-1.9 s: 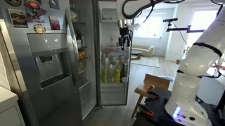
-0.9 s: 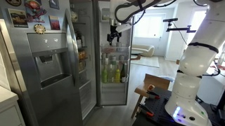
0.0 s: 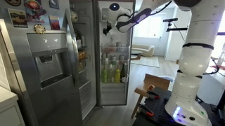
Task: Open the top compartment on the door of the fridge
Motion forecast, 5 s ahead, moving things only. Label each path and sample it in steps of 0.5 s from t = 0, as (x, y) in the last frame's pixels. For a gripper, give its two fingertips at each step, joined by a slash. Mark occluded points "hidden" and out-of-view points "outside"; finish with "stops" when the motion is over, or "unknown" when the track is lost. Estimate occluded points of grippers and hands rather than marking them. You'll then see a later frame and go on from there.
gripper: (113, 32)/(106, 35) (115, 30)/(108, 32) (118, 28)/(110, 30) (119, 25)/(112, 26) (118, 24)/(111, 26) (116, 22)/(109, 23) (116, 21)/(109, 21) (116, 24)/(109, 25) stops

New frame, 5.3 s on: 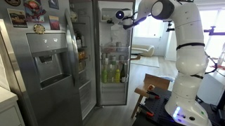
gripper: (116, 23)/(109, 23) (115, 21)/(108, 22) (115, 21)/(108, 22) (115, 21)/(108, 21) (115, 20)/(108, 20) (116, 14)/(109, 14) (117, 9)/(109, 9) (115, 16)/(108, 17) (116, 23)/(109, 24) (117, 24)/(110, 25) (116, 23)/(109, 24)

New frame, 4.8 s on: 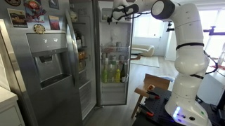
clear plastic compartment lid: (116, 15) (116, 15) (116, 15) (116, 15) (116, 14) (116, 11) (116, 9) (116, 7) stops
gripper: (116, 23)/(109, 24) (116, 22)/(109, 22) (116, 22)/(109, 21) (116, 21)/(109, 21) (116, 20)/(109, 20) (117, 17)/(110, 17) (117, 13)/(109, 12) (117, 12)/(110, 11) (120, 12)/(113, 11) stops

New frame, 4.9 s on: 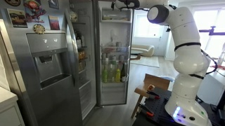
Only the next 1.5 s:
gripper: (120, 10)/(113, 10) (115, 13)/(108, 13) (113, 13)/(106, 13) (110, 17)/(103, 18)

